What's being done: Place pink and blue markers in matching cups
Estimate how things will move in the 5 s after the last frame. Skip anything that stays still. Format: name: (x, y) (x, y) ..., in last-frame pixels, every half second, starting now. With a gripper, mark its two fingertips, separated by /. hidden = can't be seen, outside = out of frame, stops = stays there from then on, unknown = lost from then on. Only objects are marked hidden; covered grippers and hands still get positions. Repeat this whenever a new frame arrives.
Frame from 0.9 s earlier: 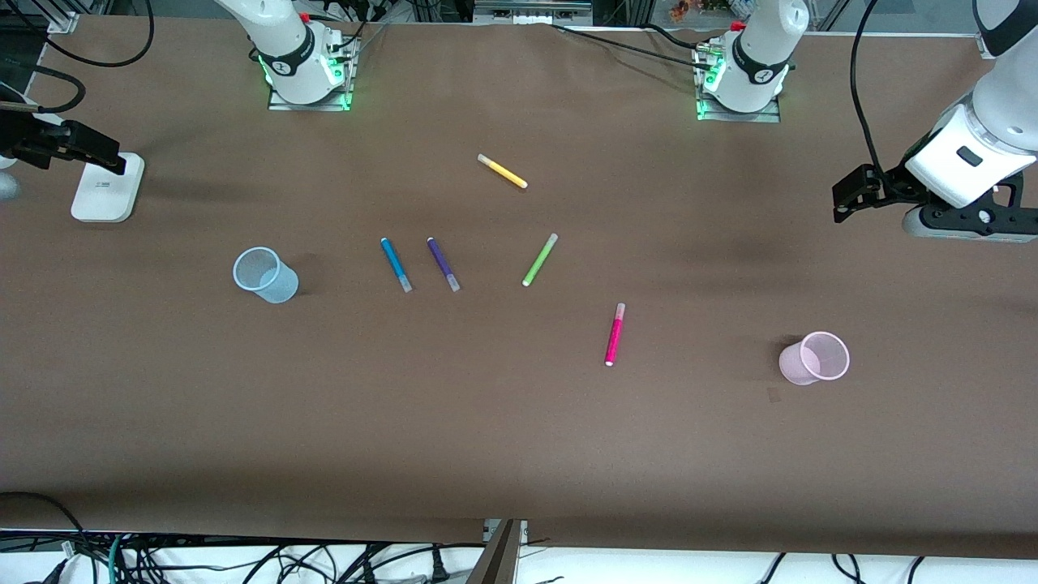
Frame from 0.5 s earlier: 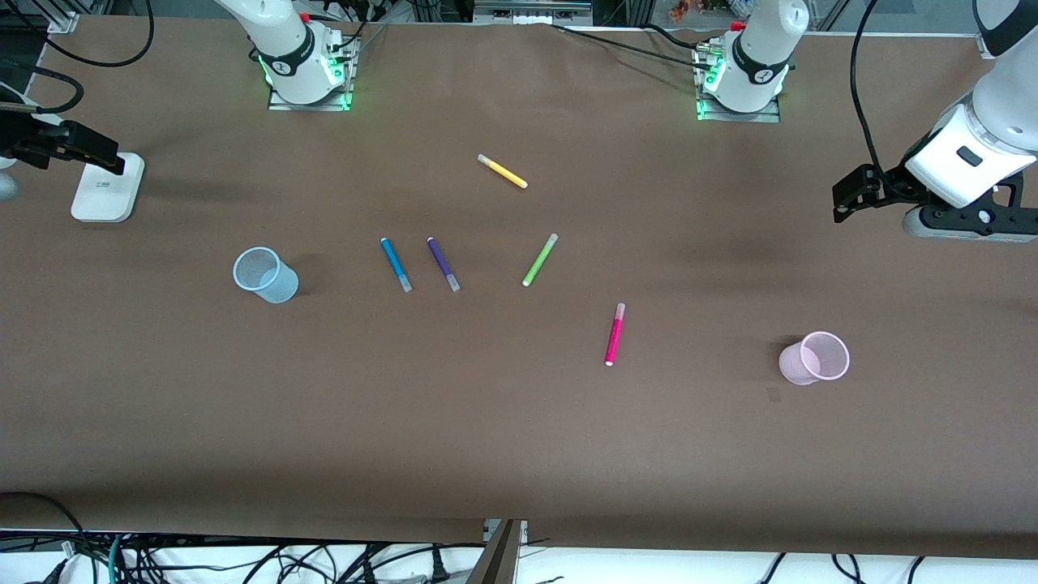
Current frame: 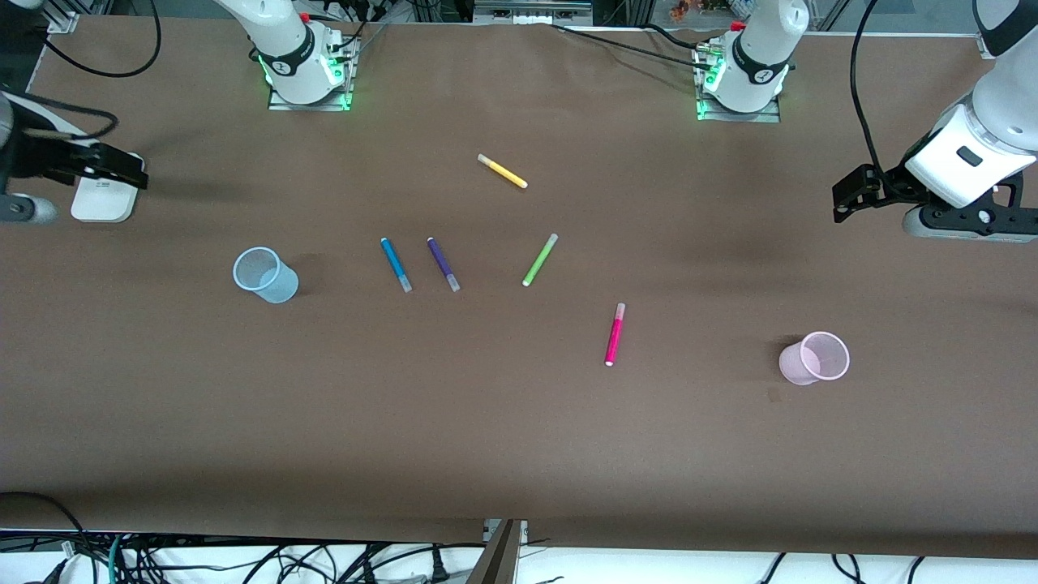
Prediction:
blue marker: (396, 264) (396, 264) (396, 264) (396, 264) hidden hidden hidden hidden hidden hidden (264, 274)
pink marker: (615, 334) (615, 334) (615, 334) (615, 334) (615, 334) (615, 334) (614, 334) (640, 335) (727, 345) (792, 354) (819, 358)
robot's left gripper: (837, 217)/(903, 221) (798, 211)/(860, 219) (698, 260)/(749, 274) (627, 310)/(670, 326) (600, 317)/(638, 332) (600, 312)/(632, 325) (613, 313)/(623, 317) (633, 314)/(641, 318) (738, 312)/(748, 318) (841, 325)/(850, 334) (879, 325)/(887, 335)
robot's right gripper: (76, 179)/(142, 183) (190, 241)/(248, 235) (317, 293)/(364, 281) (377, 310)/(417, 296) (377, 297)/(417, 284) (379, 295)/(416, 281) (393, 292)/(408, 286) (399, 293)/(405, 290) (336, 280)/(342, 274) (285, 269)/(287, 261) (284, 280)/(284, 272)

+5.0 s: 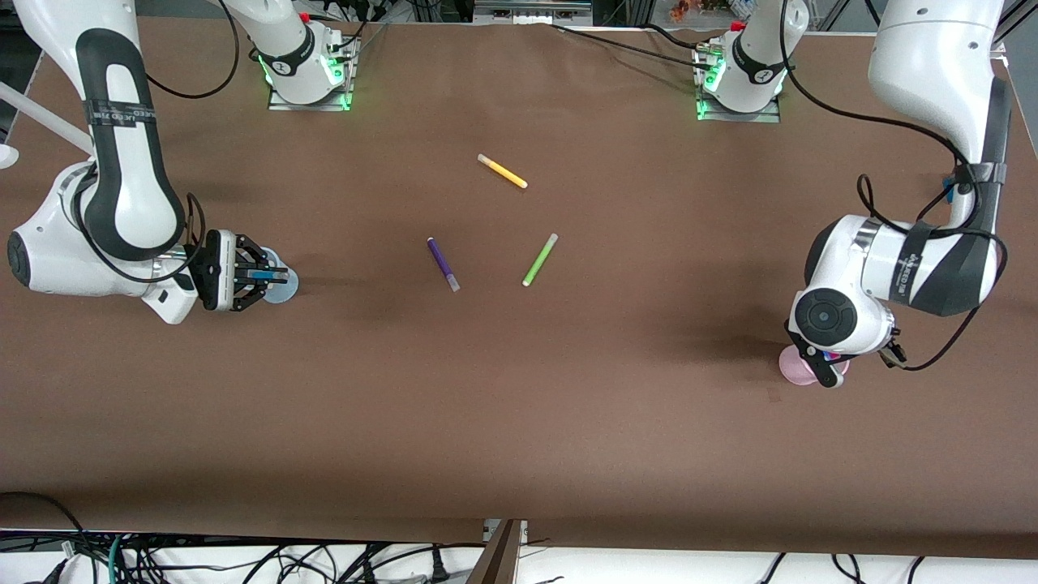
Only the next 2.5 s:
robot's left gripper: (879, 325)/(886, 335) (866, 321)/(883, 345) (855, 298)/(900, 337) (841, 262)/(900, 289) (875, 245)/(946, 250) (859, 221)/(924, 222)
robot's right gripper: (284, 280)/(284, 272) (270, 290)/(273, 262) (210, 289)/(236, 250) (199, 262)/(247, 252) (121, 205)/(182, 204) (66, 156)/(133, 156)

